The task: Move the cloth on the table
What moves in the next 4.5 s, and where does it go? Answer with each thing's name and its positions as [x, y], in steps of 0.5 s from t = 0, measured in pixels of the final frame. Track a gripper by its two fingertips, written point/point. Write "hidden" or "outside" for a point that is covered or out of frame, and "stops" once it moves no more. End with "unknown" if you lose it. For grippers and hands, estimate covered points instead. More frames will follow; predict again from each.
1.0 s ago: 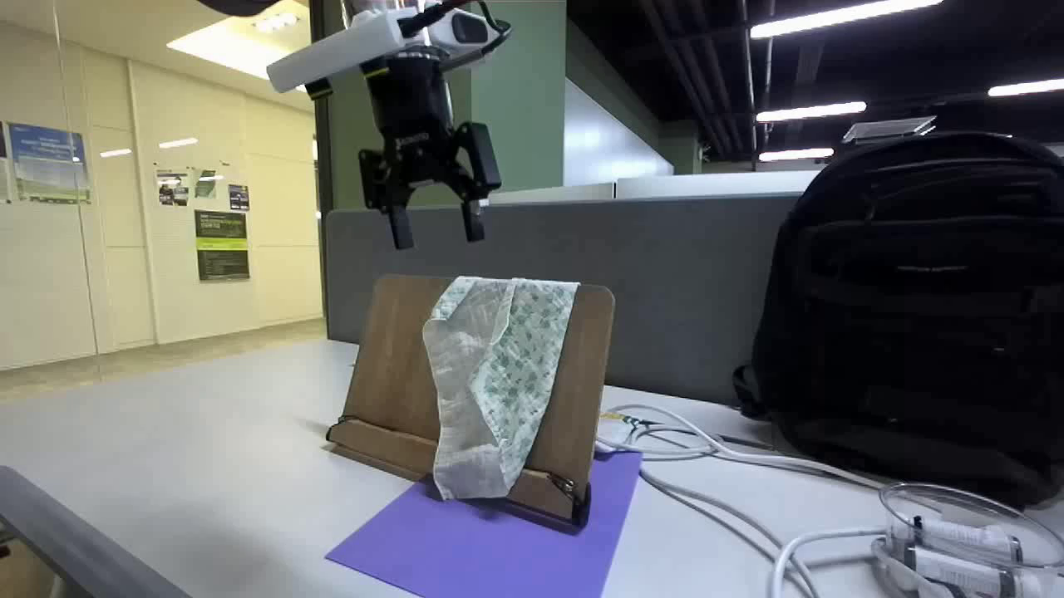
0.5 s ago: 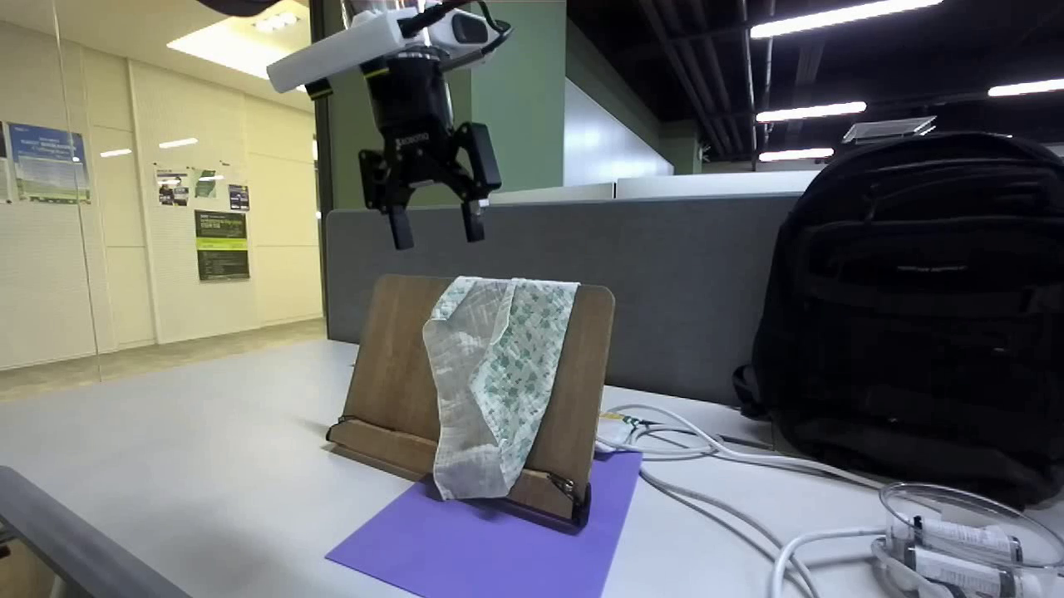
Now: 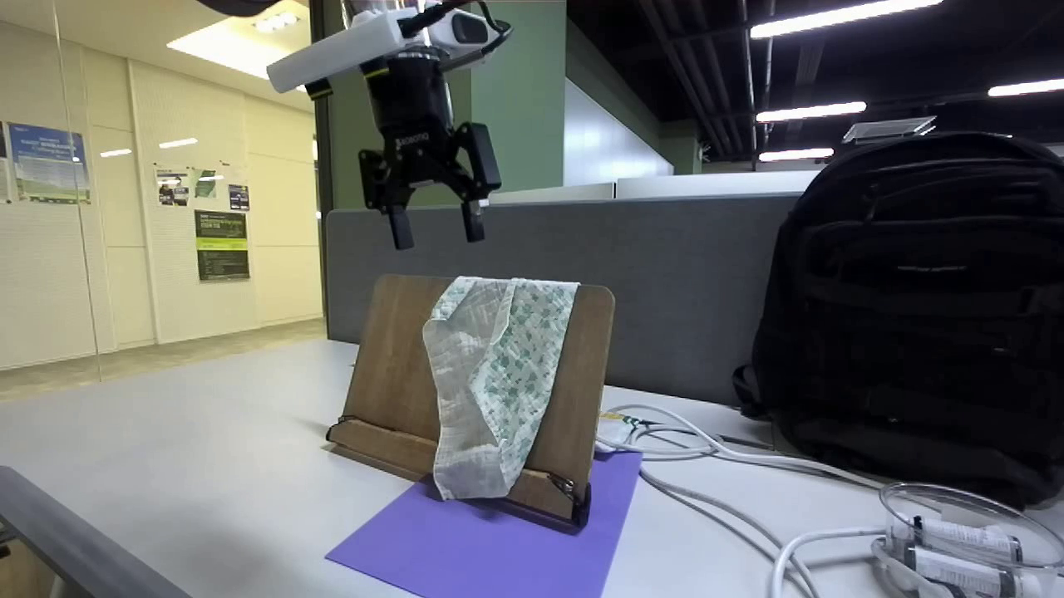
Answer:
green-patterned white cloth: [494, 377] [494, 377] [493, 377] [491, 378] [484, 379] [482, 382] [432, 396] [389, 468] [409, 542] [409, 542]
black two-finger gripper: [404, 248]/[476, 239] [433, 272]/[501, 272] [455, 297]/[516, 302] [466, 320]/[513, 325] [476, 330]/[500, 336] [475, 335]/[483, 341] [430, 337]/[434, 342] [397, 370]/[397, 375] [421, 392]/[442, 400] [435, 364]/[478, 385]

